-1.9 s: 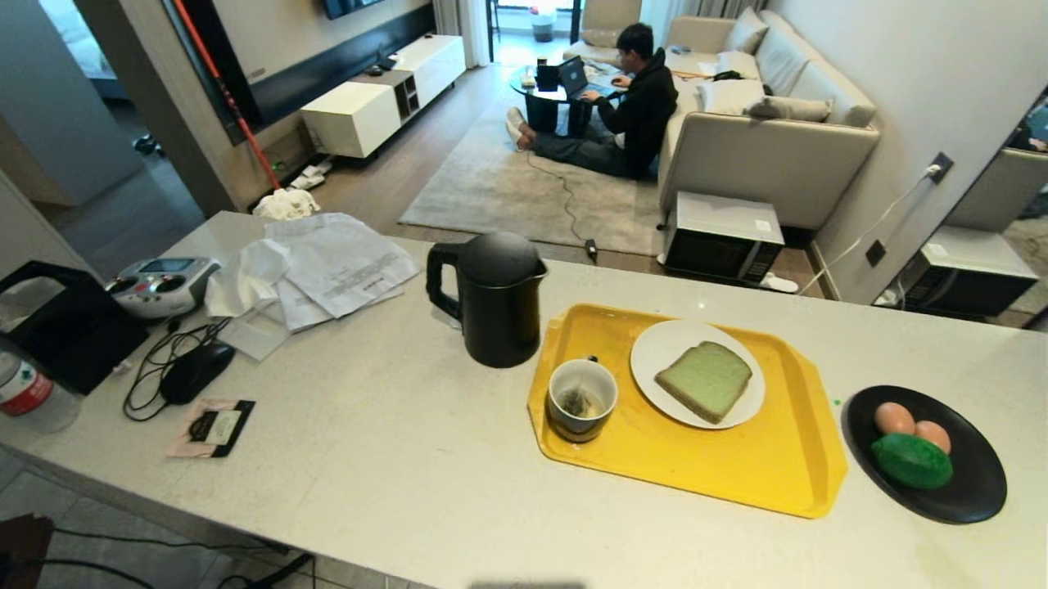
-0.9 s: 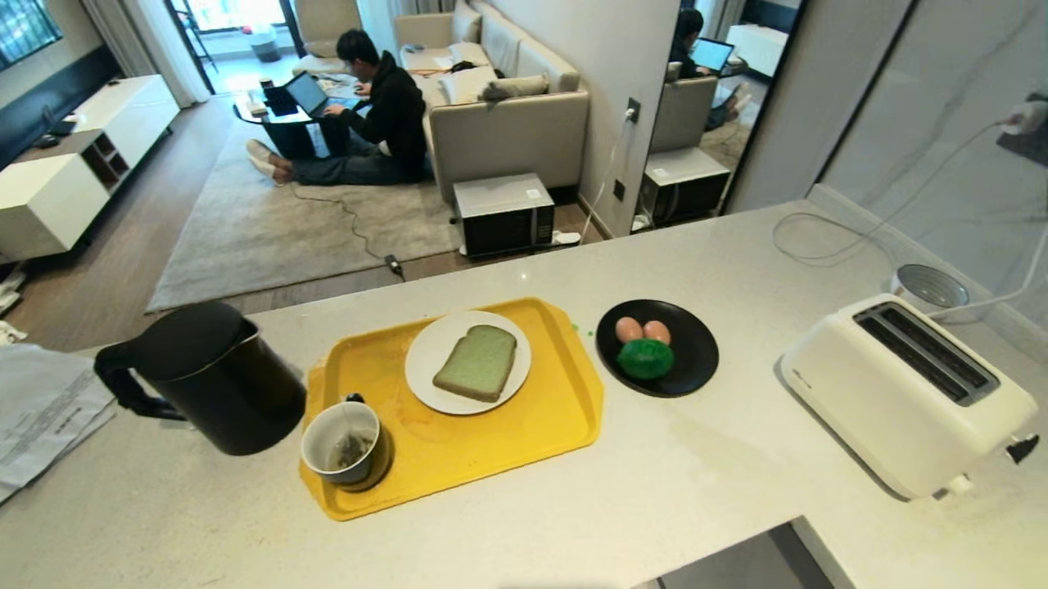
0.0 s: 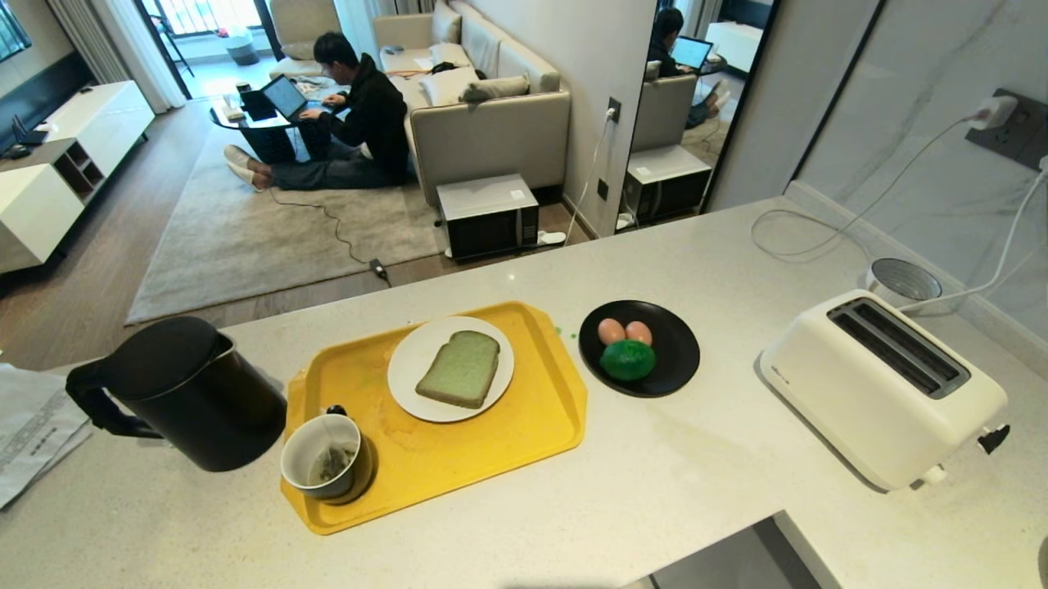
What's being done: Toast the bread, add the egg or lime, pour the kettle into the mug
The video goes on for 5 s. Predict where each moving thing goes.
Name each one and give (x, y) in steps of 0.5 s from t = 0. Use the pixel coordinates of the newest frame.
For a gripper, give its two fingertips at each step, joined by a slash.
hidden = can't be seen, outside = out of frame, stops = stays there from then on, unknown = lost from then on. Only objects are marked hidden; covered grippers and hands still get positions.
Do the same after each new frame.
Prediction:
brown egg: hidden hidden hidden hidden (921, 455) (776, 390) (674, 358) (635, 352) (596, 347) stops
robot's right gripper: outside outside outside outside outside outside outside outside outside outside (940, 433)/(942, 433)

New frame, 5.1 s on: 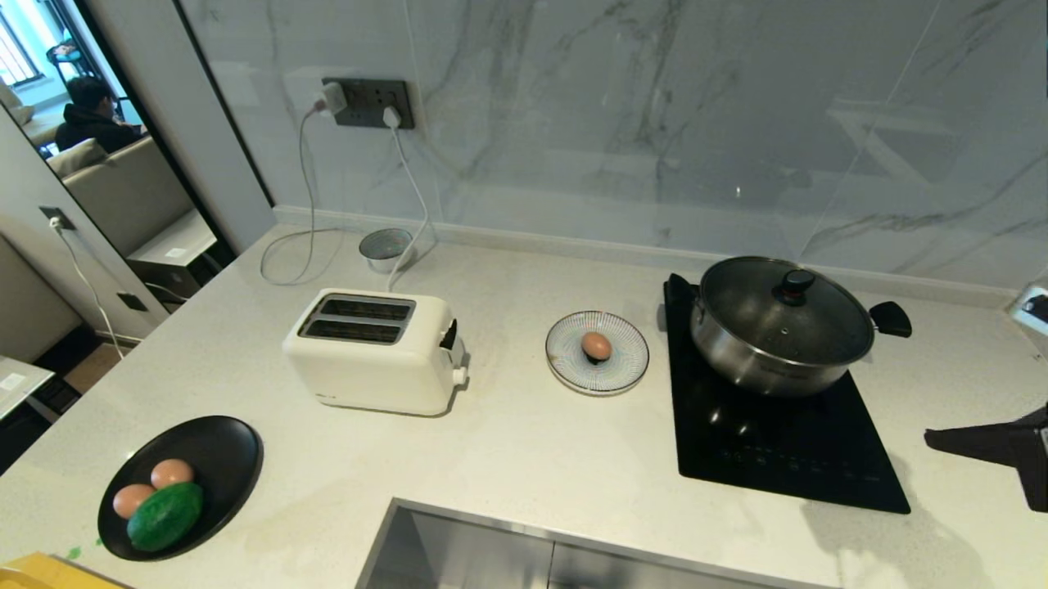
robot's right gripper: (931, 436)/(932, 435) (898, 419)/(899, 419) (817, 370)/(817, 370) (774, 352)/(775, 352) (738, 341)/(738, 341) (721, 321)/(721, 321) (678, 334)/(699, 321) (645, 320)/(683, 298) (615, 322)/(658, 296) (605, 325)/(651, 298) (600, 319)/(648, 294)

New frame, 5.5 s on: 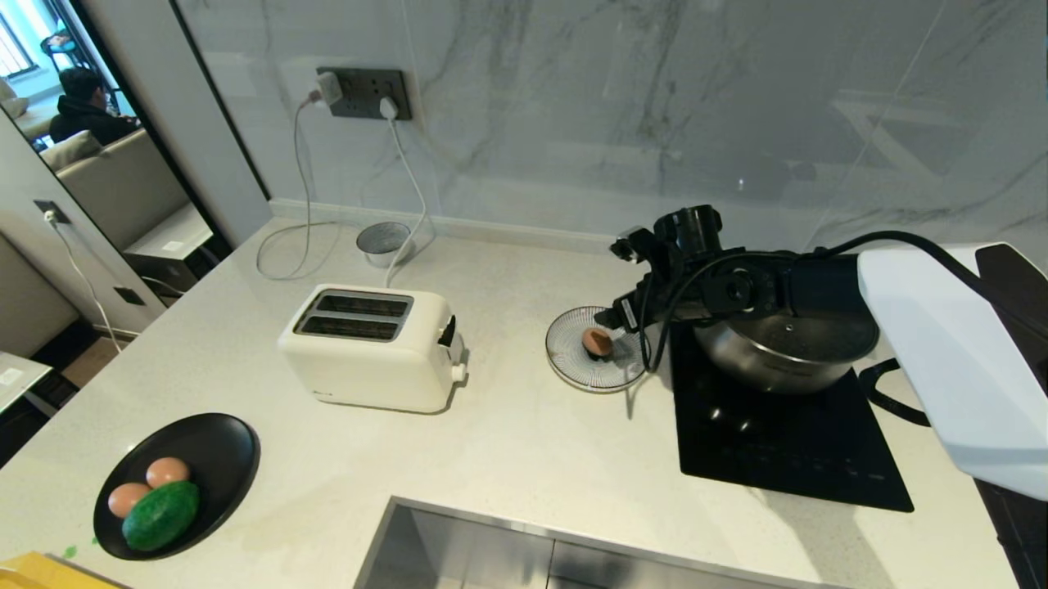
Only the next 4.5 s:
brown egg: (598, 342) (601, 322) (603, 310) (603, 309) (603, 309) (603, 309) (587, 299) (578, 293) stops
robot's right gripper: (599, 313)/(649, 288) (596, 311)/(647, 285) (580, 313)/(633, 284) (580, 322)/(632, 293) (584, 324)/(635, 296) (590, 322)/(628, 301) (605, 310)/(606, 310) (607, 313)/(608, 312) (617, 299)/(618, 298) (594, 282)/(625, 266)

